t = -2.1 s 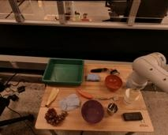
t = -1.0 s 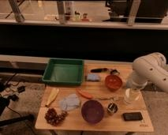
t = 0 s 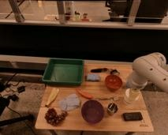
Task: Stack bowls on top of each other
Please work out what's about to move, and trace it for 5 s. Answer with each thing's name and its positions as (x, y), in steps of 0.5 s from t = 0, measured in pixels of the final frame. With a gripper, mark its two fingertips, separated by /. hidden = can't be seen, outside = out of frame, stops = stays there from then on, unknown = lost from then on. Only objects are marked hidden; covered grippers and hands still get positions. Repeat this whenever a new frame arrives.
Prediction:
robot's right gripper: (132, 99)/(127, 79) (132, 99)/(127, 79) (132, 99)/(127, 79) (132, 99)/(127, 80) (132, 99)/(127, 79) (132, 99)/(127, 79) (131, 98)/(126, 79) (122, 91)/(119, 73) (117, 85)/(115, 68) (114, 83)/(113, 67) (115, 80)/(115, 65)

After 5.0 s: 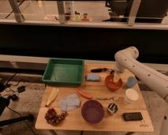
red bowl: (114, 83) (114, 83) (114, 83) (114, 83) (114, 83) (115, 84) (116, 81) (118, 76) (118, 88) (111, 101) (102, 103)
robot's right gripper: (115, 80)/(115, 65) (116, 81)/(116, 66) (115, 82)/(115, 67) (114, 82)/(113, 68) (114, 80)/(113, 72) (114, 77)/(114, 76) (115, 72)/(115, 71) (118, 65)/(118, 64) (118, 75)/(118, 74) (109, 86)/(109, 85) (99, 89)/(99, 88)

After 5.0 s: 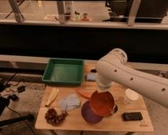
red bowl: (102, 103) (102, 108) (99, 111) (95, 111) (95, 110) (94, 109) (95, 109) (96, 110) (95, 111) (93, 111) (92, 110)
robot's right gripper: (99, 89)/(99, 88) (98, 96)/(98, 94) (94, 98)/(93, 97) (91, 99)/(90, 97) (89, 97)/(89, 96) (90, 97)/(89, 96) (90, 97)/(90, 96) (90, 98)/(90, 97) (90, 99)/(89, 98) (88, 100)/(87, 99) (87, 99)/(86, 98)

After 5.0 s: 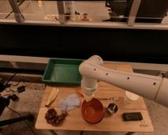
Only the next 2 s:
robot's right gripper: (87, 99)/(86, 98) (87, 98)/(87, 97) (88, 98)/(87, 96) (91, 103)/(84, 92) (93, 105)/(82, 90)

